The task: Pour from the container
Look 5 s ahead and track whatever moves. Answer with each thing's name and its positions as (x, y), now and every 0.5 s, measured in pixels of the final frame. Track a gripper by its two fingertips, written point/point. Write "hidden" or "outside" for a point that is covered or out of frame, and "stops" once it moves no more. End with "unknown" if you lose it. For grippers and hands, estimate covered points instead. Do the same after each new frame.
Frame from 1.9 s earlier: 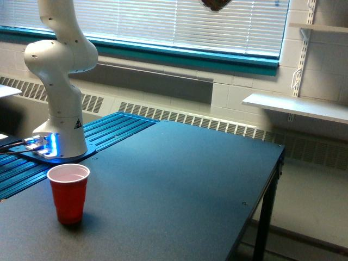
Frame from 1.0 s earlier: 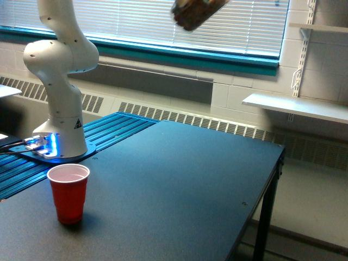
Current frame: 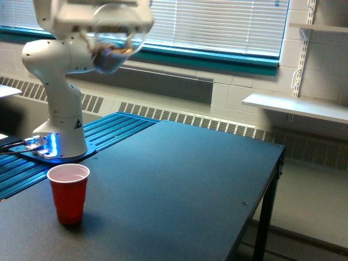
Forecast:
clear plastic cup: (115, 39) (89, 61) (68, 80) (59, 95) (56, 105) (58, 107) (61, 113) (63, 120) (63, 124) (63, 128) (64, 133)
brown almonds: (110, 55) (87, 76) (68, 93) (60, 105) (58, 112) (60, 113) (63, 117) (65, 123) (64, 126) (64, 129) (66, 132)
gripper: (112, 51)/(116, 51) (83, 75)/(87, 75) (68, 91)/(72, 91) (60, 101)/(64, 101) (58, 107)/(61, 107) (60, 112)/(63, 112) (64, 115)/(67, 115) (65, 121)/(69, 121) (63, 123)/(67, 123) (64, 127)/(68, 127) (66, 130)/(69, 130)

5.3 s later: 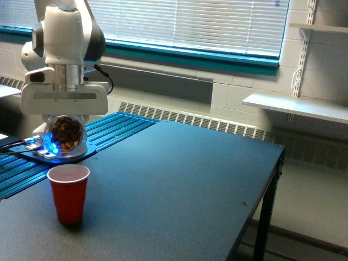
brown almonds: (66, 134) (66, 138) (68, 141) (69, 143) (68, 143) (68, 144) (68, 144) (69, 147) (70, 149) (70, 150) hidden

